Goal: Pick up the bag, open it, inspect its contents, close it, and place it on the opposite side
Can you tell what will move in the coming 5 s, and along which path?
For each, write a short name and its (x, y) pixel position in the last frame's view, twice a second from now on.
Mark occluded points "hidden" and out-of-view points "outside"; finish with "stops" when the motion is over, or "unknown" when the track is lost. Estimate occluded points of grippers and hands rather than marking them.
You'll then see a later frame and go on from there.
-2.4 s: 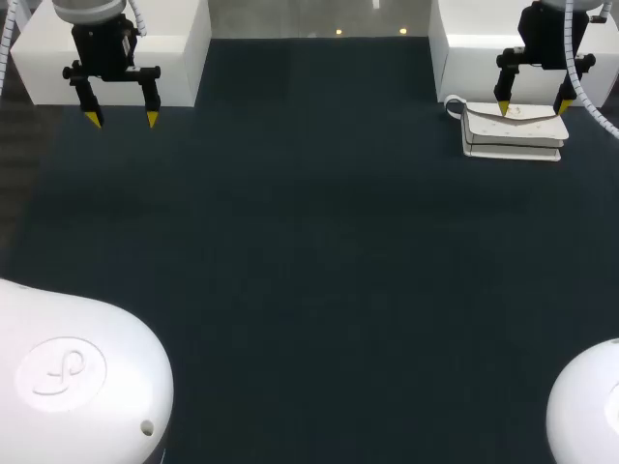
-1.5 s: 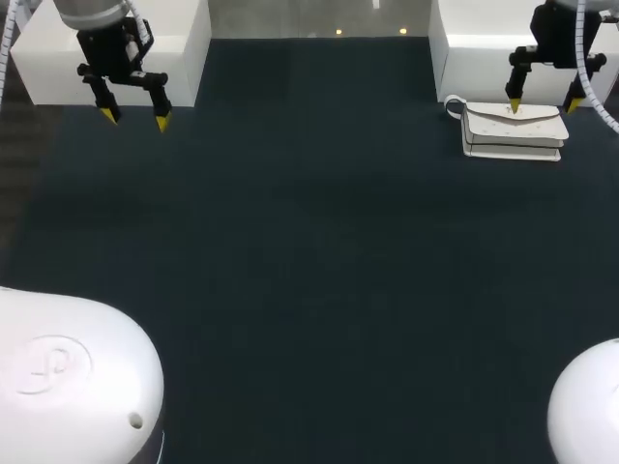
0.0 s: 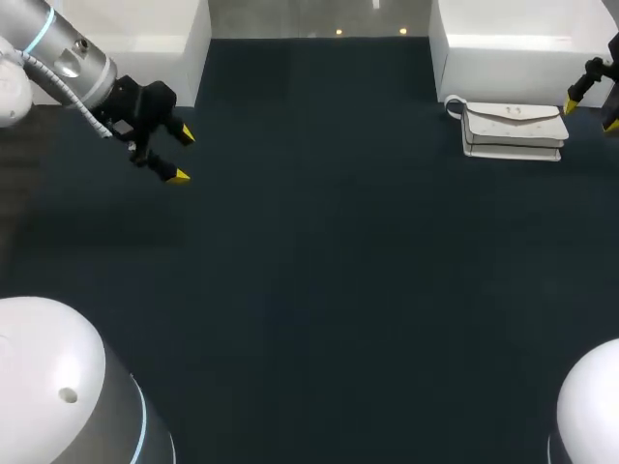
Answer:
robot's left gripper: (184, 156) (195, 155) (201, 153) stops
robot's right gripper: (590, 117) (593, 118) (592, 117) (585, 118) (574, 118) (570, 119) (560, 117) (547, 111) (558, 104) (579, 110) (581, 117)

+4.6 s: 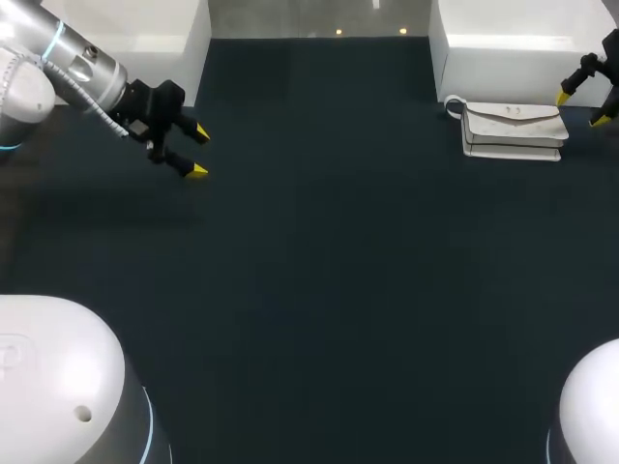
white flap handbag: (514, 130) (514, 130) (514, 130) (514, 130) (514, 130) (510, 132) (501, 136) (486, 144) (471, 144) (440, 153) (400, 171)
robot's right gripper: (579, 111) (580, 119) (570, 124) (563, 125) (559, 125) (560, 125) (556, 125) (537, 129) (533, 128) (486, 133) (449, 156)

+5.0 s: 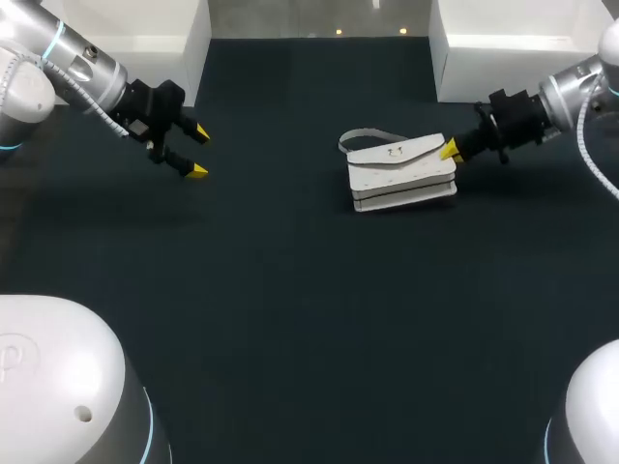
white flap handbag: (400, 171) (392, 174) (362, 172) (338, 175) (320, 178) (308, 180) (300, 181) stops
robot's right gripper: (449, 156) (440, 162) (412, 166) (386, 166) (366, 168) (356, 173) (347, 175) (351, 170) (370, 142) (363, 134) (352, 123)

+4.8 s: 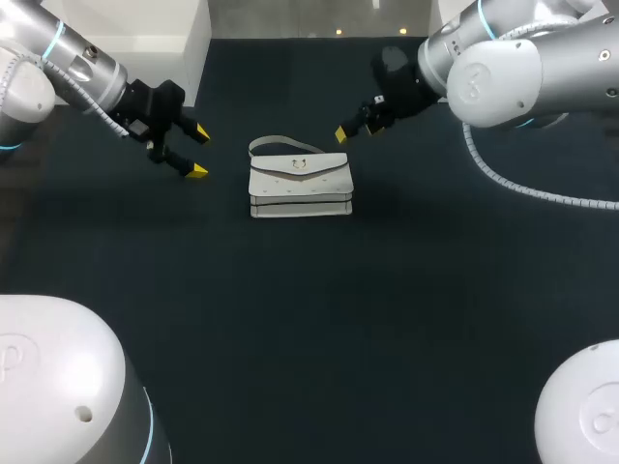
robot's left gripper: (201, 153) (208, 137) (223, 134) (229, 132) (237, 137) (242, 135) (252, 139) (256, 140) (254, 141) (257, 144) (265, 158)
robot's right gripper: (359, 131) (354, 133) (349, 150) (339, 157) (338, 178) (337, 186) (335, 189) (332, 186) (330, 186) stops

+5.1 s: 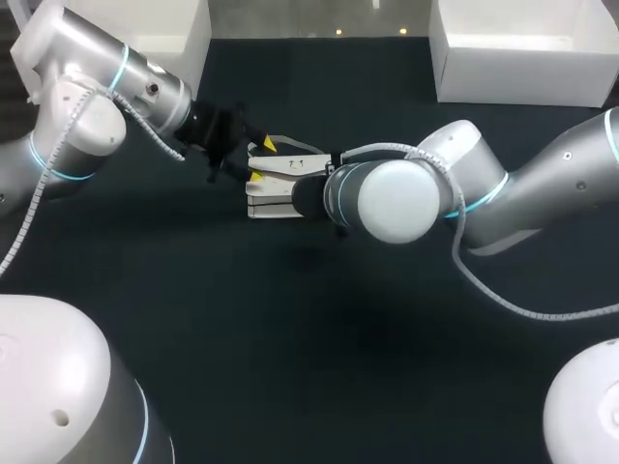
robot's left gripper: (264, 162) (269, 166) (269, 159) (264, 143) (262, 132) (259, 143) (260, 160) (267, 169) (273, 168) (277, 166) (274, 143)

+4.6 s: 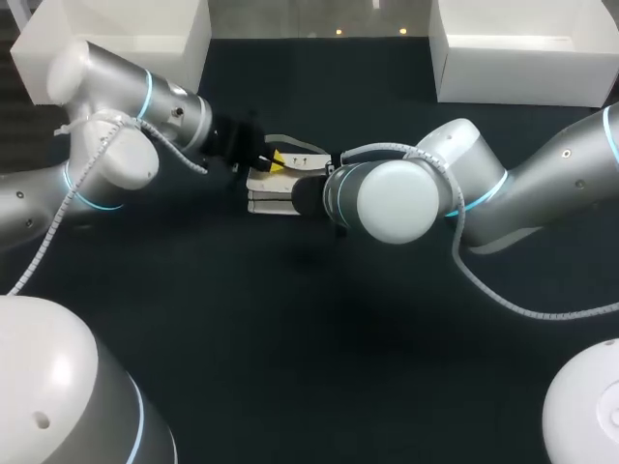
white flap handbag: (299, 182) (299, 181) (298, 181) (298, 181) (298, 181) (297, 179) (297, 178) (294, 171) (291, 163) (287, 155) (283, 146)
robot's left gripper: (278, 162) (273, 138) (271, 135) (276, 147) (282, 144) (282, 142) (279, 142) (278, 136) (276, 112) (268, 98) (268, 97)
robot's right gripper: (328, 189) (326, 188) (327, 189) (327, 189) (327, 189) (327, 189) (327, 189) (326, 187) (326, 166) (328, 154) (325, 145)

